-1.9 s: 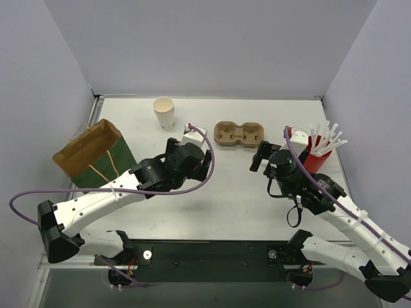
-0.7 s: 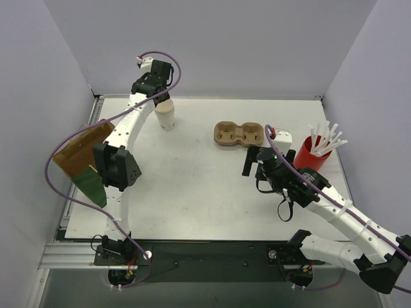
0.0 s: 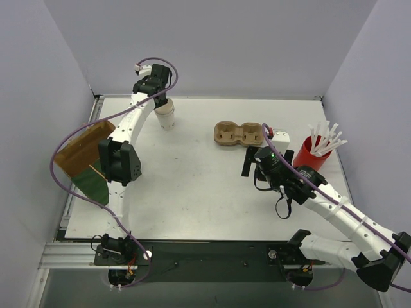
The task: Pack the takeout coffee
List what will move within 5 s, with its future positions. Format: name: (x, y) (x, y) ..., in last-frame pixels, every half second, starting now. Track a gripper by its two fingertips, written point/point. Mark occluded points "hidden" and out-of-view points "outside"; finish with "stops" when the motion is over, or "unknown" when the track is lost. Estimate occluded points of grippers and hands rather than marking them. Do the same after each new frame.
white paper cup: (164, 111) (165, 111) (168, 111) (171, 113) (174, 117) (174, 98) (195, 123) (203, 146) (205, 162) (206, 173) (205, 175)
stack of white paper cups: (166, 116) (166, 116) (168, 115) (172, 118) (176, 122) (177, 120) hidden hidden hidden (177, 119) (177, 119)
robot's left gripper: (150, 107)/(157, 104) (150, 110)/(157, 107) (156, 108)/(156, 108) (158, 107)/(158, 107) (162, 113)/(162, 113) (161, 96)/(161, 96) (175, 103)/(175, 103) (194, 169)/(194, 169) (195, 166)/(195, 166) (195, 165)/(195, 165) (194, 168)/(194, 168)
robot's right gripper: (245, 165)/(269, 167) (244, 166)/(268, 169) (244, 167)/(268, 169) (244, 169)/(267, 170) (242, 171)/(264, 172) (241, 169)/(263, 170) (254, 158)/(275, 161) (265, 157)/(272, 159) (270, 157)/(274, 158) (273, 158)/(275, 159) (275, 158)/(276, 159)

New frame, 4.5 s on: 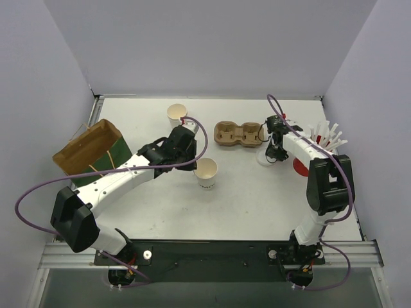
white paper cup: (206, 173) (205, 175) (205, 177) (204, 179) (203, 180) stops
white plastic lid: (265, 156) (265, 156) (265, 156) (265, 156) (265, 156) (265, 156) (264, 156) (265, 154) (264, 150) (245, 150) (222, 155)
robot's left gripper: (195, 165)/(195, 165) (194, 168)/(194, 168) (194, 168)/(194, 168) (194, 171)/(194, 171) (192, 172)/(194, 172) (188, 174)/(196, 175) (185, 168)/(197, 169) (185, 167)/(197, 169) (186, 160)/(198, 161) (195, 153)/(205, 153) (196, 157)/(205, 157)
robot's right gripper: (273, 158)/(276, 159) (275, 158)/(277, 159) (275, 159)/(275, 159) (275, 159)/(275, 159) (275, 160)/(275, 160) (275, 160)/(275, 160) (274, 159)/(274, 159) (275, 155)/(275, 155) (277, 151)/(277, 151) (254, 149)/(254, 149) (232, 154)/(232, 154)

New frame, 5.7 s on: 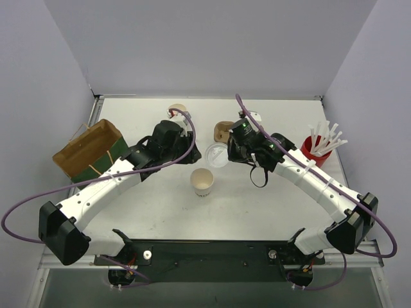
white plastic lid: (217, 155) (214, 156) (213, 156) (213, 160) (213, 153) (217, 133) (213, 124) (210, 125) (211, 129) stops
robot's left gripper: (194, 155)/(201, 155) (196, 158)/(204, 158) (196, 158)/(204, 158) (201, 158)/(202, 158) (203, 153)/(203, 153) (215, 134)/(215, 134) (212, 127)/(212, 127) stops
robot's right gripper: (229, 155)/(229, 155) (226, 155)/(226, 155) (225, 155)/(225, 155) (224, 155)/(224, 155) (235, 145)/(247, 147) (231, 136)/(242, 132) (228, 123)/(237, 115) (221, 117)/(230, 112) (216, 111)/(224, 119) (210, 114)/(217, 125) (213, 117)/(218, 128)

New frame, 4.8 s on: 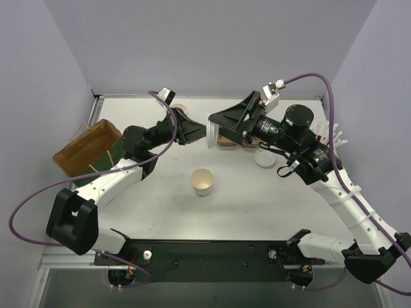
white plastic lid: (212, 131) (212, 130) (211, 130) (211, 129) (211, 129) (210, 130) (210, 131) (211, 133) (216, 138) (215, 153) (210, 170)
robot's left gripper: (213, 129)/(213, 129) (212, 128)/(212, 128) (212, 128)/(212, 128) (212, 128)/(212, 128) (212, 128)/(212, 128) (214, 129)/(214, 129) (214, 130)/(214, 130) (213, 129)/(213, 129) (208, 129)/(208, 128) (191, 128)/(194, 127) (172, 140)/(176, 140)
robot's right gripper: (211, 117)/(217, 128) (216, 116)/(220, 128) (215, 118)/(219, 130) (212, 120)/(215, 132) (211, 121)/(215, 132) (210, 123)/(214, 134) (210, 125)/(215, 134) (211, 127)/(216, 136) (214, 131)/(221, 139) (216, 143)/(227, 149) (197, 168)/(214, 169)

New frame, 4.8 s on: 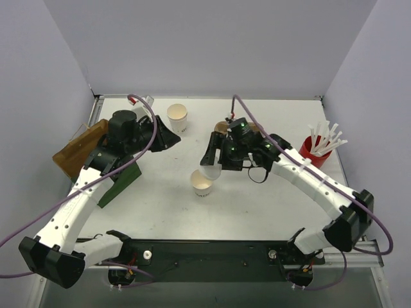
white plastic lid: (211, 169) (208, 174) (206, 177) (205, 177) (204, 177) stops
robot's left gripper: (176, 138)/(180, 138) (171, 146)/(175, 145) stops
robot's right gripper: (202, 163)/(217, 166) (196, 173)/(212, 171) (194, 177)/(211, 173) (193, 179)/(209, 174) stops

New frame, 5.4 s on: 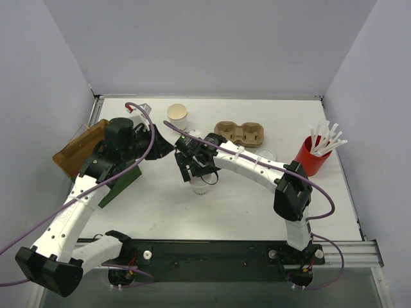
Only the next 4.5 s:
robot's left gripper: (169, 147)/(174, 147) (169, 147)/(174, 146) (169, 146)/(174, 146) (169, 146)/(174, 146) (169, 146)/(174, 146) (184, 161)/(190, 161) (188, 170)/(195, 170) (190, 171)/(196, 172) stops
robot's right gripper: (189, 178)/(208, 172) (191, 177)/(209, 171) (192, 177)/(211, 170) (193, 176)/(212, 169) (196, 166)/(216, 162) (211, 168)/(221, 169) (210, 169)/(214, 169) (209, 170)/(212, 171) (209, 173)/(212, 173) (209, 175)/(210, 175)

